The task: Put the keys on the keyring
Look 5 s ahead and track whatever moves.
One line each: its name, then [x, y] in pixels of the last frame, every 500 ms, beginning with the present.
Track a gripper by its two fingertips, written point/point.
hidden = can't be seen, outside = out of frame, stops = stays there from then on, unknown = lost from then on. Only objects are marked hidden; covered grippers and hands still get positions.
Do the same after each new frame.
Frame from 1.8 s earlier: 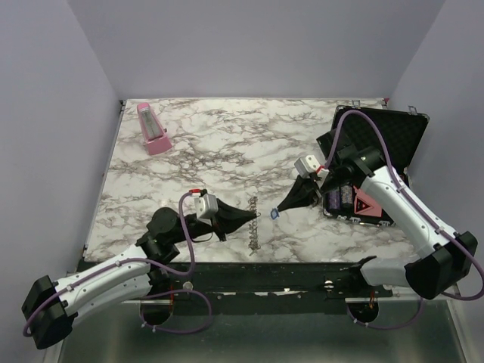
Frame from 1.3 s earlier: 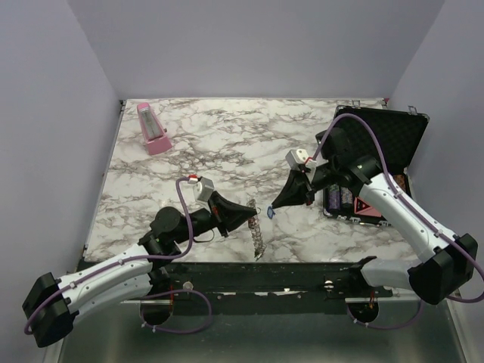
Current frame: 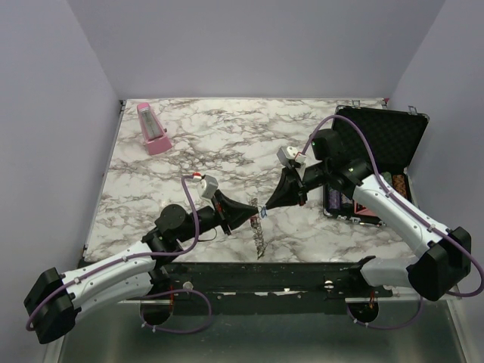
robot's left gripper: [258, 209]/[258, 209] [257, 209]/[257, 209] [258, 210]/[258, 210] [258, 211]/[258, 211] [253, 213]/[253, 213] [255, 215]/[255, 215] [256, 215]/[256, 215] [256, 215]/[256, 215] [256, 214]/[256, 214] [253, 216]/[253, 216] [248, 218]/[248, 218]

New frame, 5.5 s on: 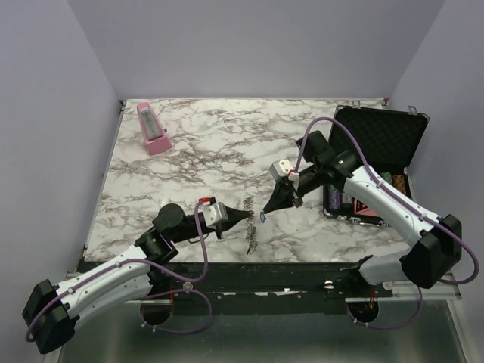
blue-tagged key: [262, 217] [257, 209] [254, 212] stops
robot's right gripper: [264, 211]/[264, 211] [259, 203]/[259, 203] [256, 207]/[256, 207] stops

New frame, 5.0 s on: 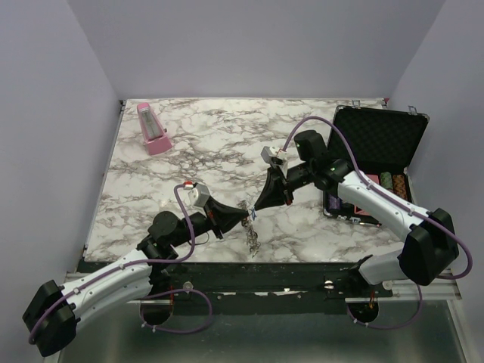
robot's right gripper: [254, 207]/[254, 207] [254, 207]/[254, 207] [254, 208]/[254, 208] [254, 209]/[254, 209] [254, 210]/[254, 210] [254, 212]/[254, 212] [253, 213]/[253, 213] [253, 212]/[253, 212] [251, 212]/[251, 212] [252, 216]/[250, 211] [252, 217]/[249, 210]

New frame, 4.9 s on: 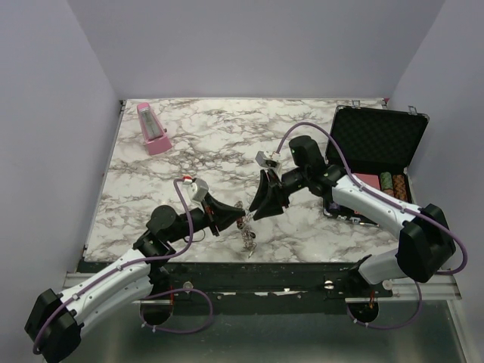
robot's left gripper: [245, 210]/[245, 210] [246, 210]/[246, 210] [247, 209]/[247, 209] [247, 207]/[247, 207] [240, 203]/[248, 215] [243, 201]/[251, 217] [249, 206]/[256, 217] [255, 210]/[257, 214] stops

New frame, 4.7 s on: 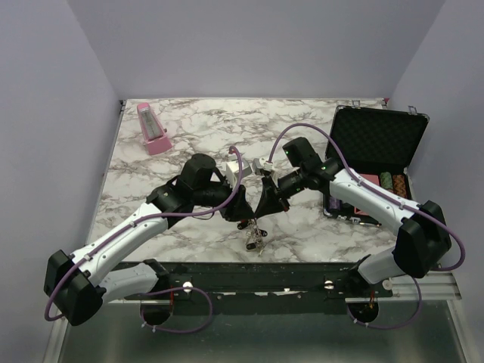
metal keyring holder with keys: [253, 228] [253, 228] [252, 231] [251, 229] [256, 214] [258, 207] [255, 209] [249, 214] [251, 217] stops
robot's left gripper: [253, 210]/[256, 215] [255, 214]/[255, 214] [247, 217]/[247, 217] [257, 206]/[257, 206] [255, 192]/[255, 192] [253, 190]/[253, 190] [253, 190]/[253, 190] [249, 198]/[249, 198] [249, 201]/[249, 201] stops
robot's right gripper: [255, 215]/[255, 215] [255, 215]/[255, 215] [264, 213]/[260, 202] [269, 206]/[263, 194] [266, 200]/[263, 187] [257, 198]/[256, 189] [256, 190]/[256, 187] [256, 193]/[256, 190] [255, 207]/[254, 202] stops

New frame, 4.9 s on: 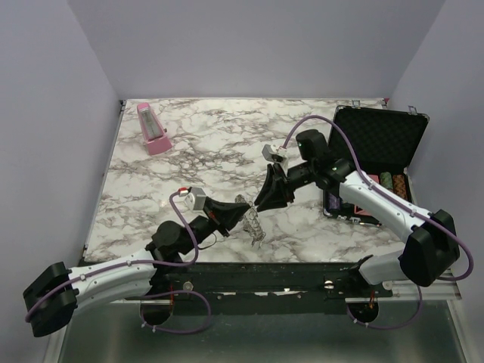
metal keyring holder with keys: [250, 219] [253, 225] [253, 223] [253, 225] [254, 226] [256, 226] [259, 226] [259, 227] [259, 227] [257, 227] [254, 228]
robot's left gripper: [250, 204]/[250, 204] [254, 210]/[254, 210] [254, 209]/[254, 209] [253, 208]/[253, 208] [230, 192]/[242, 208] [246, 207]/[256, 226] [253, 203]/[259, 220] [259, 211]/[261, 218] [259, 211]/[261, 216] [260, 213]/[260, 213] [254, 216]/[254, 216]
robot's right gripper: [257, 209]/[255, 203] [256, 208]/[254, 203] [256, 209]/[254, 204] [254, 209]/[254, 209] [257, 211]/[257, 211] [261, 212]/[261, 212] [262, 212]/[262, 212] [262, 212]/[262, 212] [262, 212]/[262, 212] [262, 213]/[262, 213] [262, 217]/[259, 212]

